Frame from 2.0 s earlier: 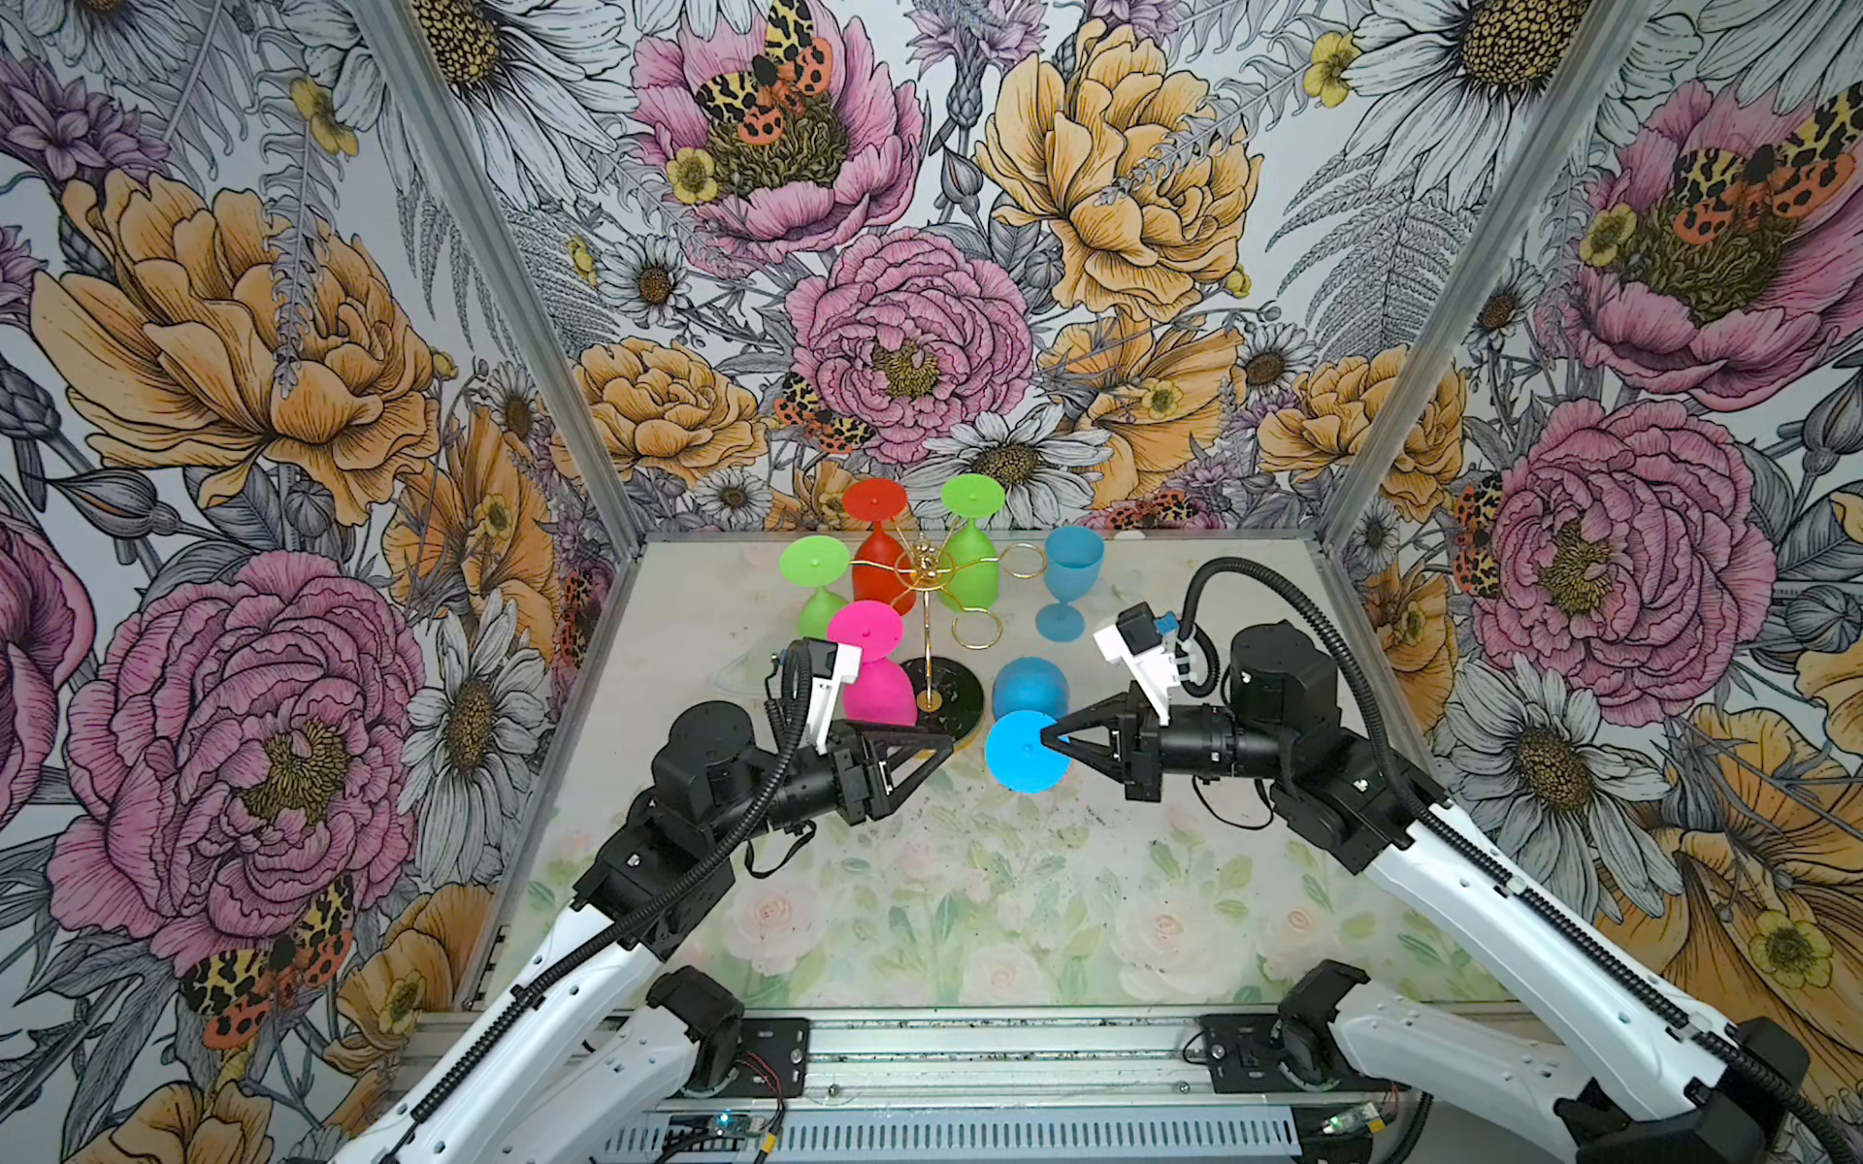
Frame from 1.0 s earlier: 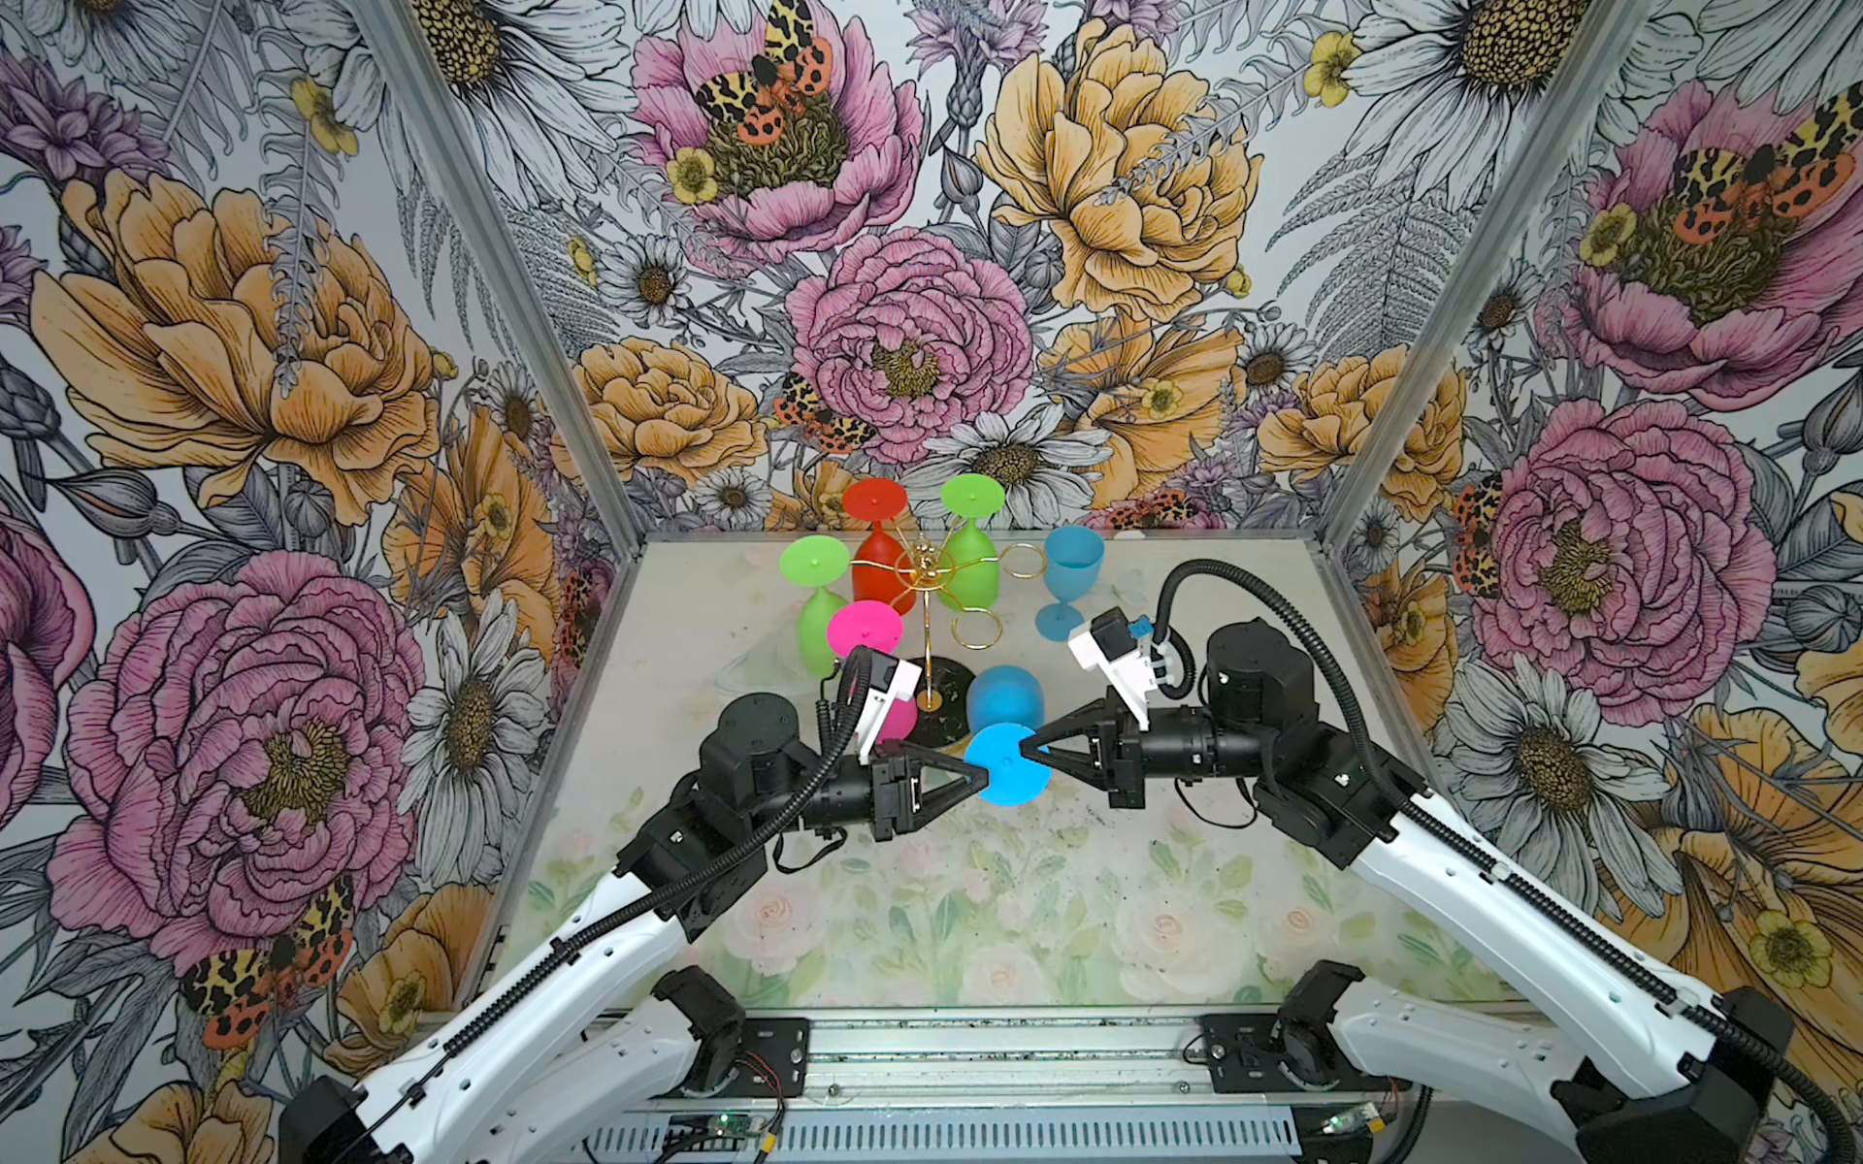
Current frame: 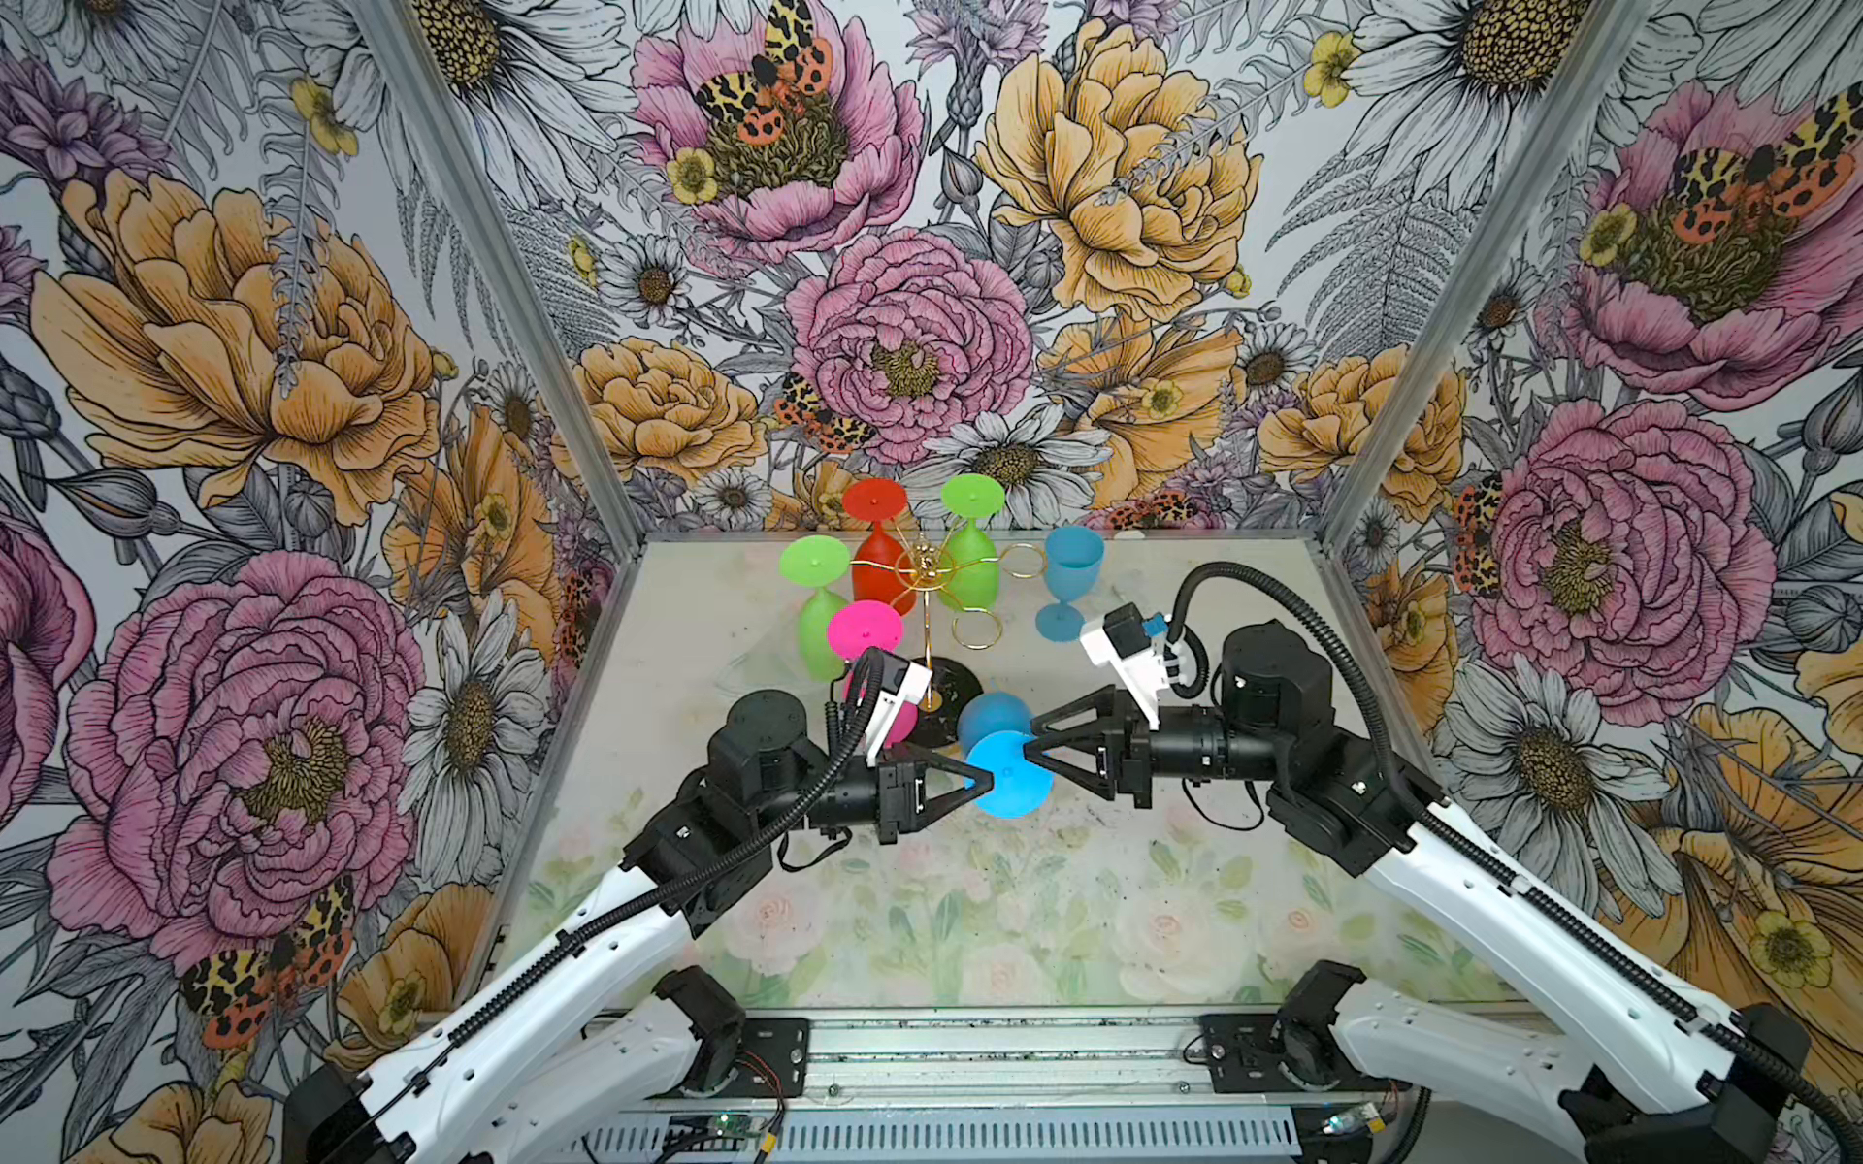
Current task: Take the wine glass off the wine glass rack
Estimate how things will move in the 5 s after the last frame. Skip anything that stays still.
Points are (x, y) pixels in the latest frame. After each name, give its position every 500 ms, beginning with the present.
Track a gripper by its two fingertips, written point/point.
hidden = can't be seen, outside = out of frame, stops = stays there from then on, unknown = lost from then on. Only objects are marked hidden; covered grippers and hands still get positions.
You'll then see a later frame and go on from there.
blue wine glass: (1001, 745) (1001, 762) (1009, 761) (1011, 756) (1021, 763) (1028, 766) (1029, 761) (1034, 758) (1036, 757) (1038, 755) (1046, 741)
robot's left gripper: (990, 781)/(991, 782) (1002, 814)/(1003, 816) (1015, 828)/(1017, 831) (1024, 858)/(1026, 861) (995, 870)/(995, 874) (992, 855)/(991, 858) (988, 845)/(988, 847) (989, 837)/(988, 839) (985, 837)/(984, 839) (986, 833)/(982, 841) (987, 832)/(981, 856)
robot's right gripper: (1025, 748)/(1032, 727) (1084, 684)/(1111, 671) (1101, 700)/(1142, 695) (1088, 705)/(1129, 701) (1092, 683)/(1130, 682) (1068, 690)/(1095, 690) (1067, 695)/(1087, 695) (1060, 706)/(1075, 706) (1065, 707)/(1067, 707) (1070, 708)/(1071, 708) (1082, 698)/(1083, 698)

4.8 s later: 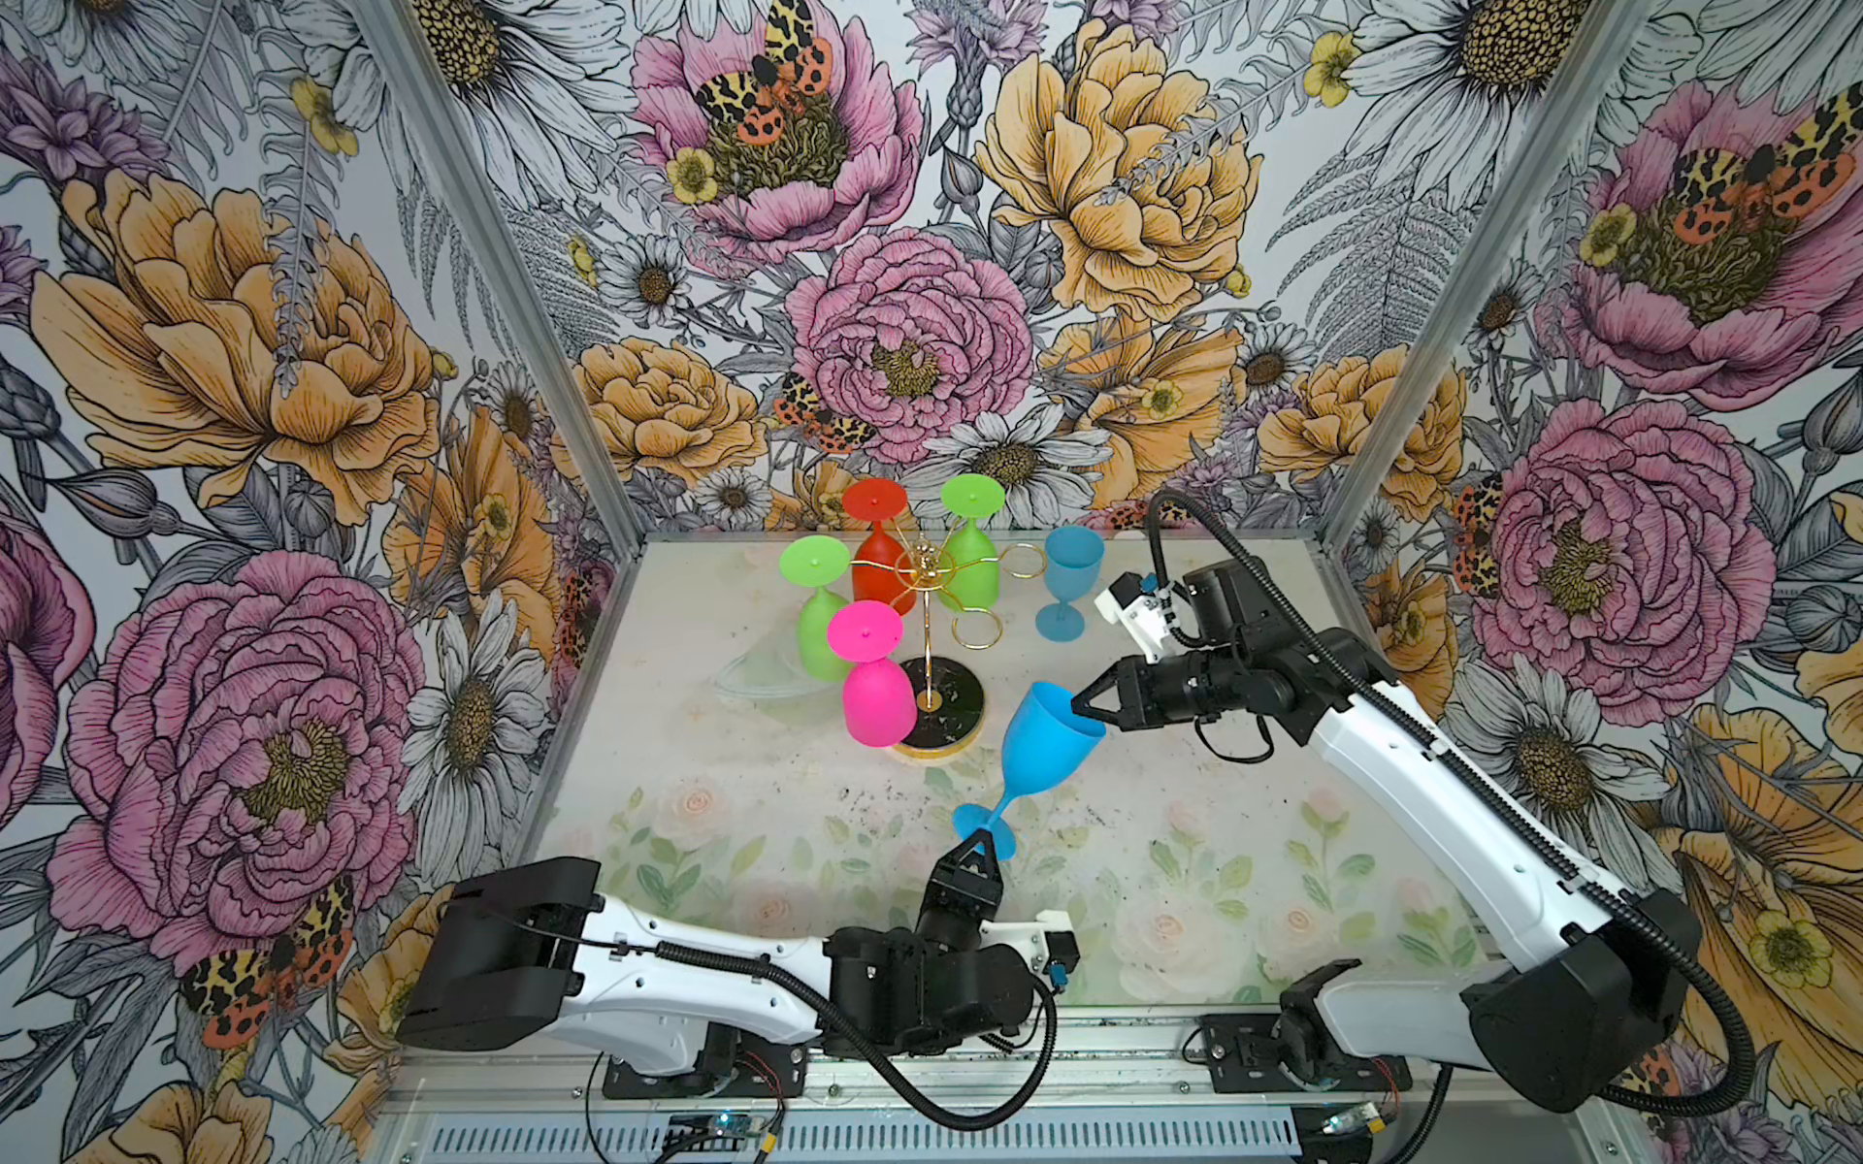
blue wine glass: (1039, 754) (1056, 721) (1094, 699) (1129, 673) (1146, 638) (1145, 607) (1140, 581) stops
robot's left gripper: (986, 833)/(980, 852) (991, 830)/(987, 869) (951, 790)/(987, 851) (856, 733)/(930, 783) (795, 714)/(875, 739) (761, 714)/(841, 723) (738, 711)/(819, 712) stops
robot's right gripper: (1077, 705)/(1078, 705) (1095, 679)/(1096, 679) (1141, 657)/(1142, 657) (1175, 640)/(1177, 640) (1193, 604)/(1194, 604) (1192, 571)/(1193, 571) (1181, 551)/(1182, 551) (1178, 546)/(1179, 546) (1172, 547)/(1173, 547) (1166, 548)/(1170, 548) (1156, 546)/(1178, 547)

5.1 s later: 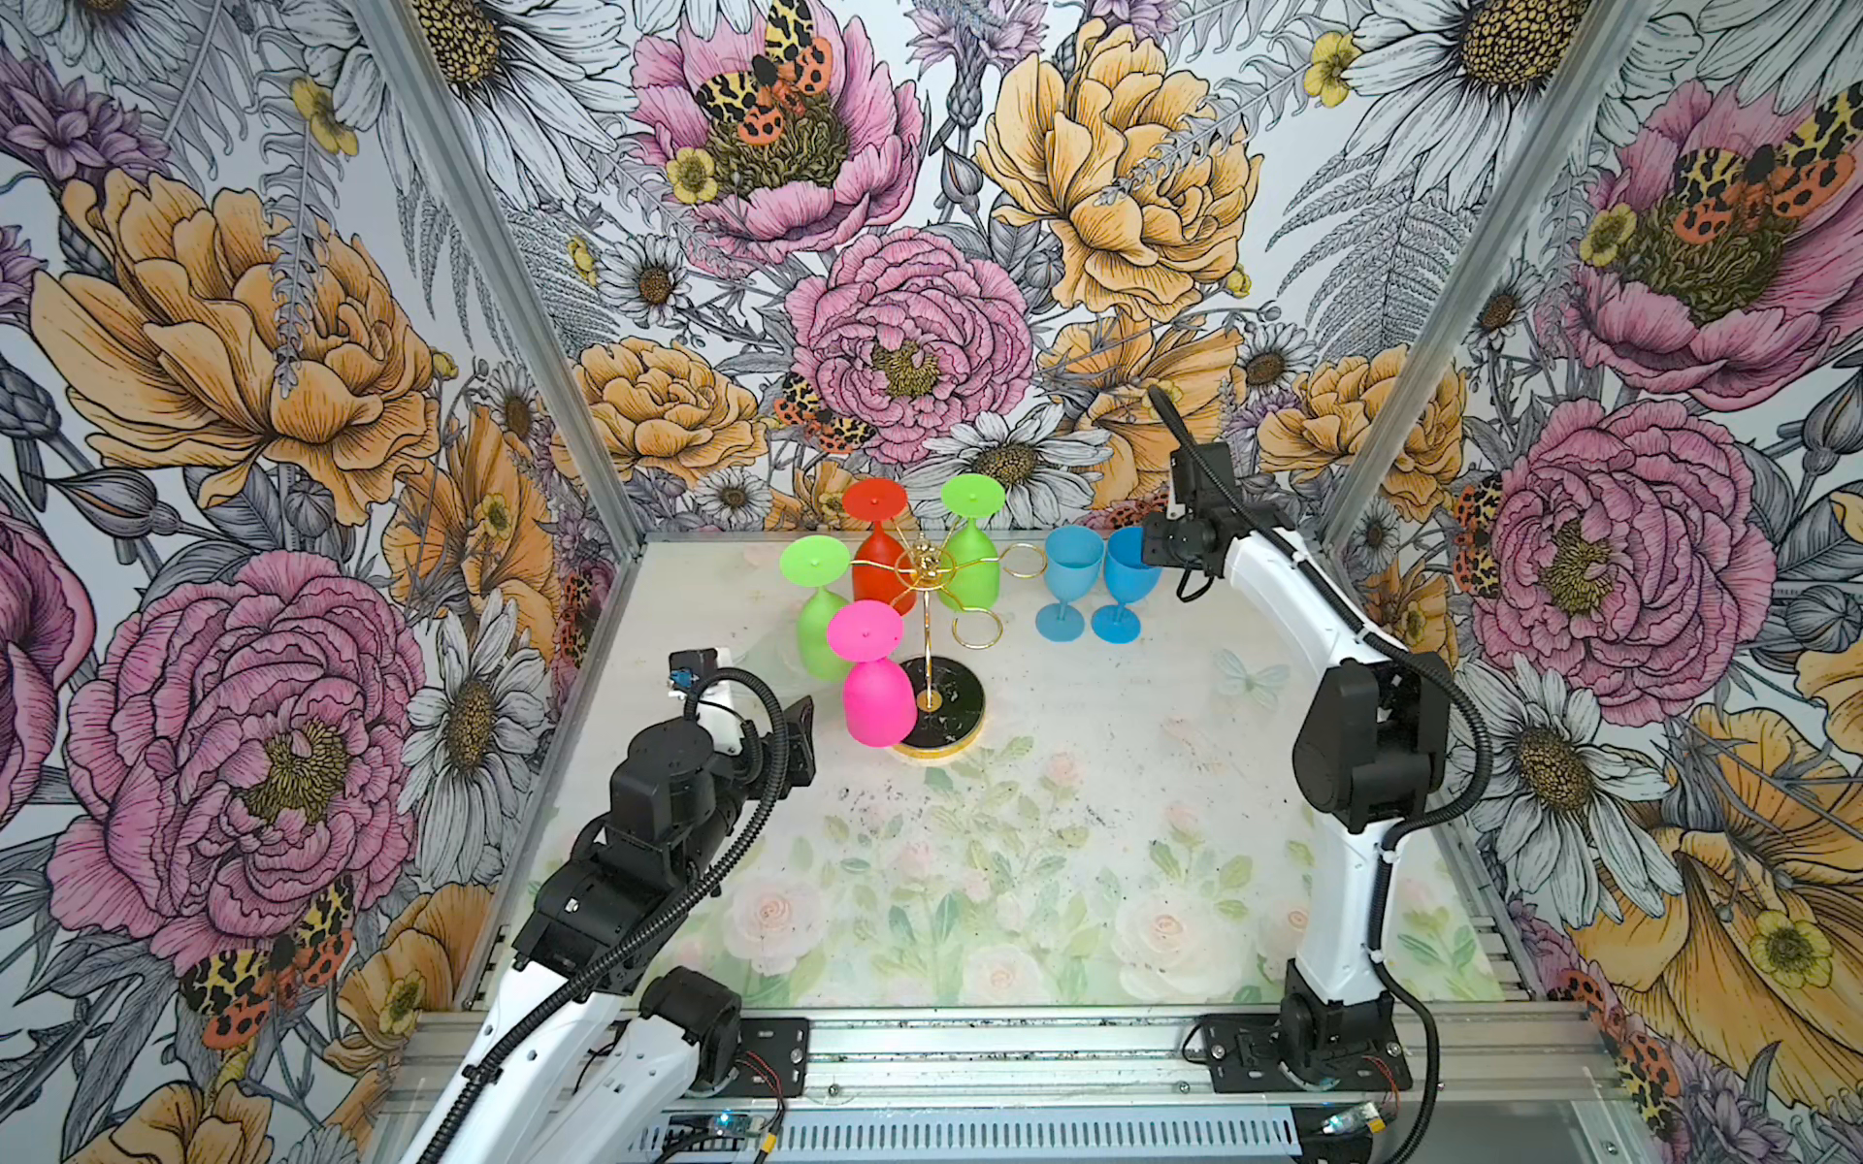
robot's left gripper: (730, 706)/(809, 703) (739, 701)/(814, 697) (767, 693)/(830, 689) (804, 666)/(843, 650) (829, 654)/(850, 637) (836, 647)/(849, 636) (840, 642)/(845, 637) (843, 631)/(844, 629) (853, 635)/(854, 633) (859, 622)/(860, 620) (862, 610)/(863, 608)
robot's right gripper: (1155, 540)/(1183, 542) (1162, 536)/(1212, 539) (1133, 624)/(1178, 623) (1131, 674)/(1174, 668) stops

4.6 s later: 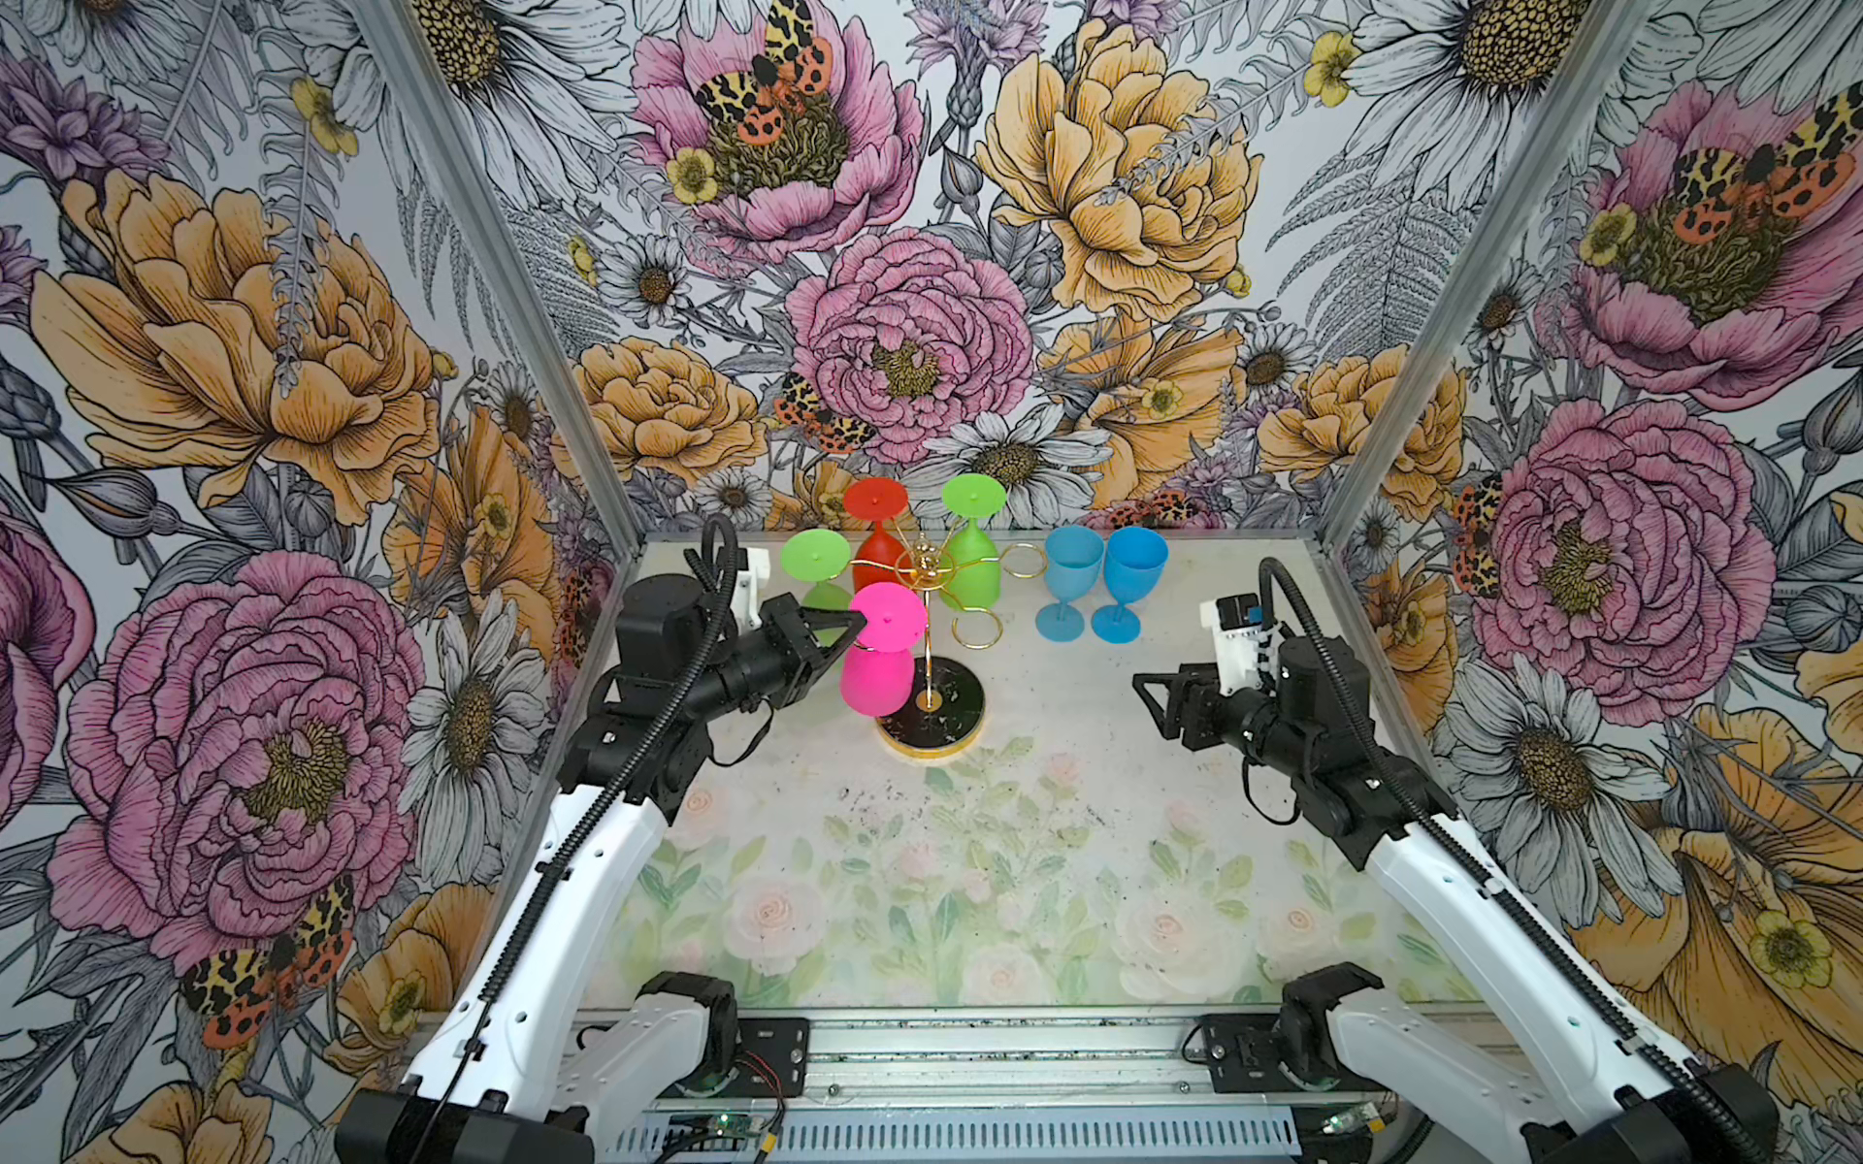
pink wine glass: (879, 658) (879, 646) (870, 634) (853, 640) (824, 655) (845, 701) (894, 742) (961, 777) (991, 774) stops
robot's left gripper: (861, 621)/(862, 619) (860, 605)/(861, 604) (846, 591)/(847, 589) (824, 600)/(824, 598) (791, 621)/(791, 619) (806, 669)/(807, 667) (863, 715)/(864, 714) (953, 762)/(955, 762) (1003, 789)/(1006, 790) (1019, 825)/(1021, 829) (1003, 864)/(1004, 868)
robot's right gripper: (1135, 679)/(1178, 672) (1134, 681)/(1176, 673) (1134, 681)/(1176, 673) (1134, 681)/(1176, 673) (1134, 681)/(1176, 673) (1131, 683)/(1173, 675) (1124, 690)/(1166, 685) (1125, 703)/(1168, 703) (1119, 710)/(1160, 710) (1104, 707)/(1143, 707) (1089, 690)/(1121, 691)

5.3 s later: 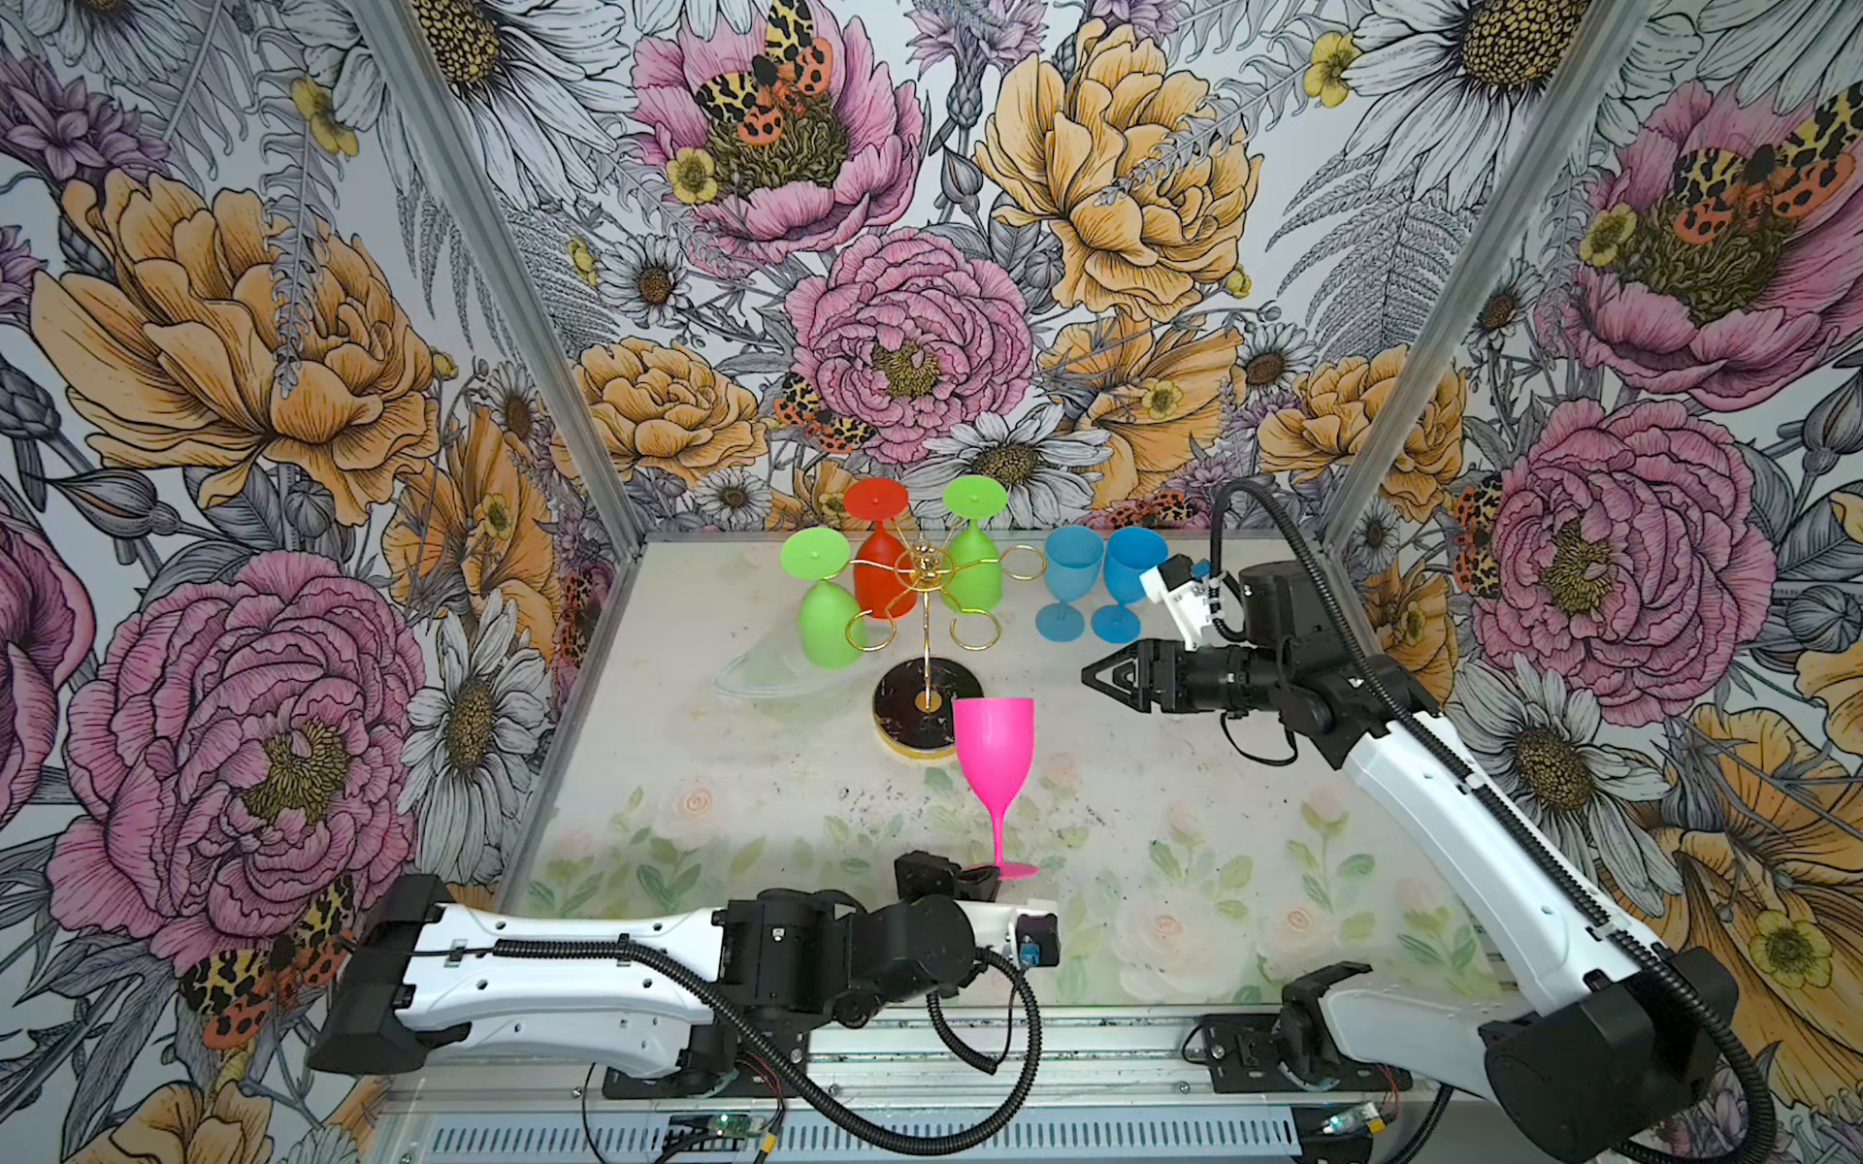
pink wine glass: (996, 768) (987, 762) (989, 752) (992, 749) (993, 750) (994, 749) (999, 741) (1033, 707) (1074, 681) (1083, 646) (1069, 632)
robot's left gripper: (994, 869)/(995, 873) (967, 858)/(967, 861) (961, 847)/(960, 849) (957, 843)/(956, 845) (957, 842)/(955, 844) (952, 843)/(950, 845) (955, 841)/(946, 861) (963, 824)/(969, 861) (911, 763)/(960, 802) (813, 747)/(880, 770) (726, 750)/(803, 749)
robot's right gripper: (1085, 676)/(1113, 678) (1066, 662)/(1091, 664) (1040, 677)/(1065, 675) (1024, 690)/(1048, 687) (1022, 700)/(1032, 698) (1027, 701)/(1028, 700) (1037, 689)/(1038, 689) (1074, 662)/(1075, 661) (1109, 642)/(1111, 642) (1116, 614)/(1117, 614) (1105, 600)/(1106, 600)

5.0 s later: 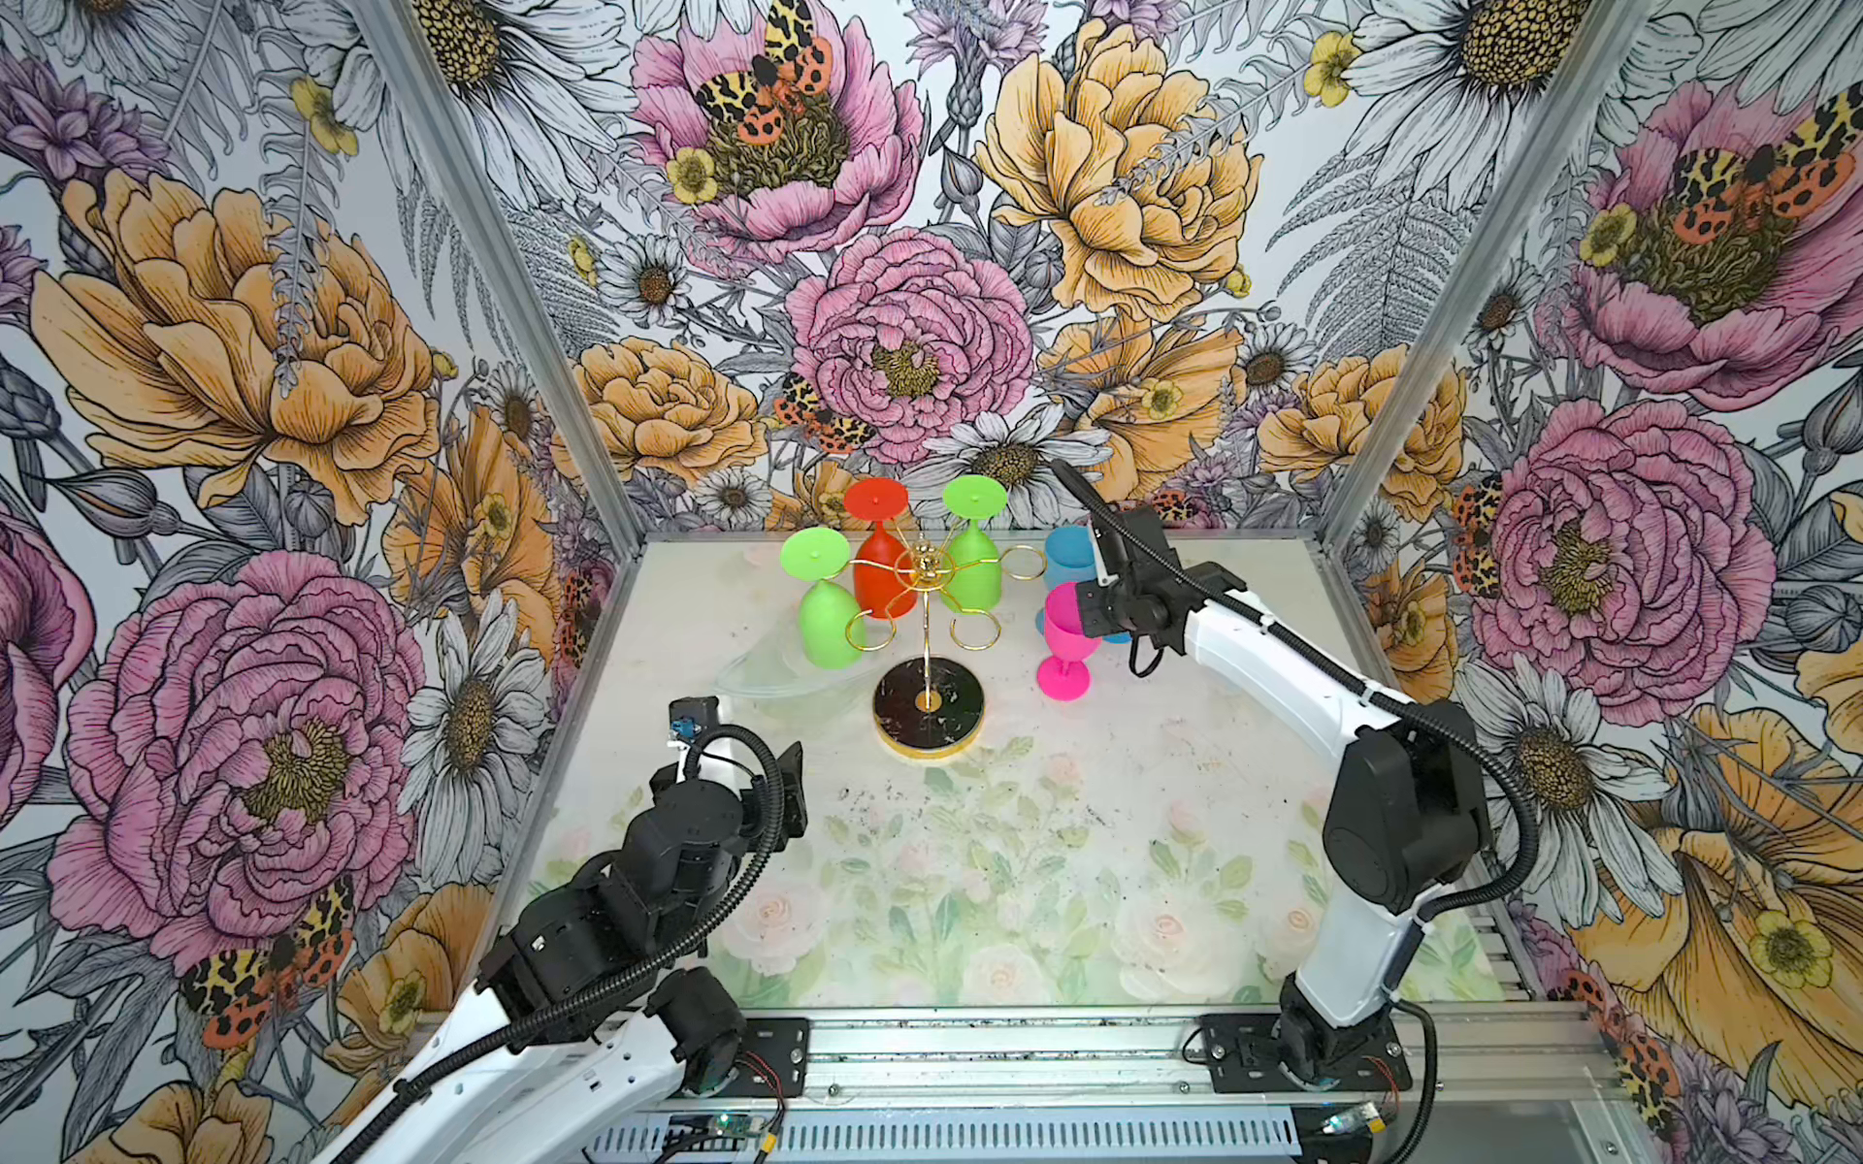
robot's left gripper: (722, 750)/(799, 749) (711, 752)/(784, 740) (710, 750)/(784, 736) (708, 737)/(780, 720) (699, 693)/(760, 668) (730, 617)/(761, 591) (759, 585)/(778, 563) (783, 572)/(797, 554) (790, 570)/(801, 556) (794, 565)/(799, 557) (799, 552)/(800, 550)
robot's right gripper: (1105, 600)/(1106, 599) (1107, 595)/(1108, 595) (1106, 594)/(1114, 593) (1091, 583)/(1131, 578) (1095, 628)/(1148, 618) (1093, 687)/(1138, 672) (1101, 680)/(1145, 663) (1105, 687)/(1147, 669) stops

